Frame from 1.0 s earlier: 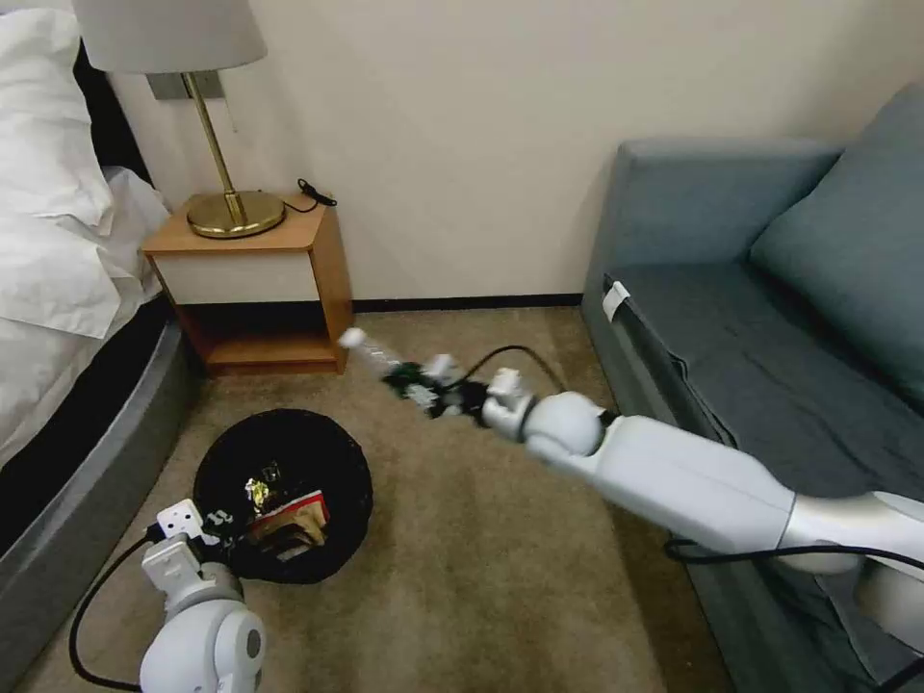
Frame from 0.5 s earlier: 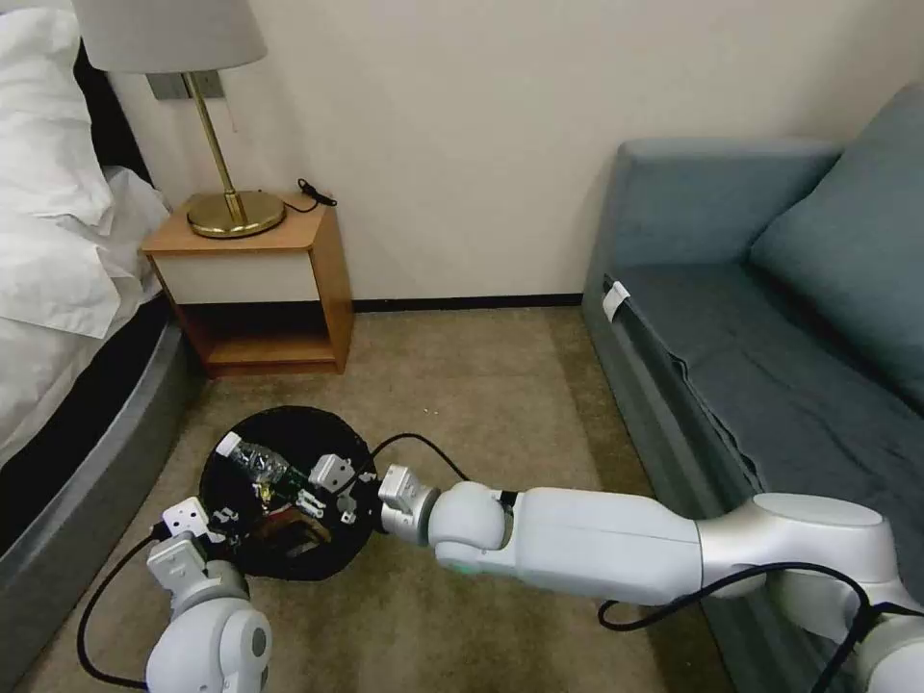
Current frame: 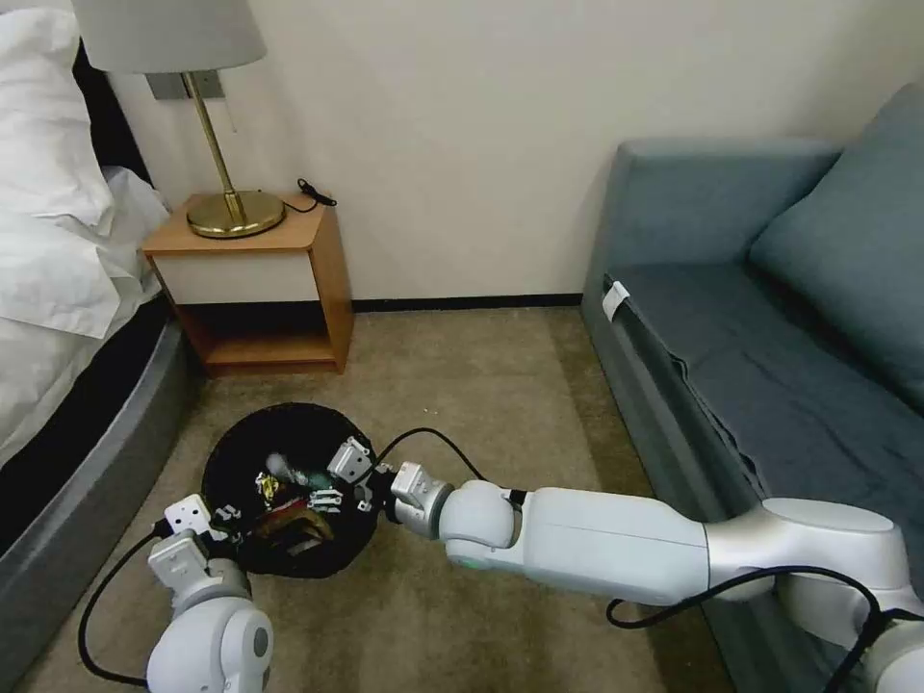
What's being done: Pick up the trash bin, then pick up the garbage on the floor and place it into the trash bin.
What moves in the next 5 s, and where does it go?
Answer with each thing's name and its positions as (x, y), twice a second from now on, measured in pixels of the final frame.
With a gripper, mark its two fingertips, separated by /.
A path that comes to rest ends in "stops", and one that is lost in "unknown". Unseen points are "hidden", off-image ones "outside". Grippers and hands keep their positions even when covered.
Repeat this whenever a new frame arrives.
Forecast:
trash bin with black liner: (290, 489) (300, 492) (313, 515) stops
clear plastic bottle with green label: (297, 478) (283, 497) (296, 528) stops
robot's left gripper: (215, 502)/(217, 502) (227, 515)/(228, 514) (248, 546)/(249, 545) (230, 542)/(239, 533) (187, 492)/(238, 468) (222, 449)/(292, 440) (240, 444)/(311, 441) stops
robot's right gripper: (321, 444)/(293, 486) (339, 381)/(295, 434) (380, 351)/(332, 401) (399, 356)/(351, 402) (437, 342)/(386, 380) (605, 294)/(533, 305) (697, 383)/(614, 372) (688, 402)/(605, 391) (678, 410)/(596, 400) stops

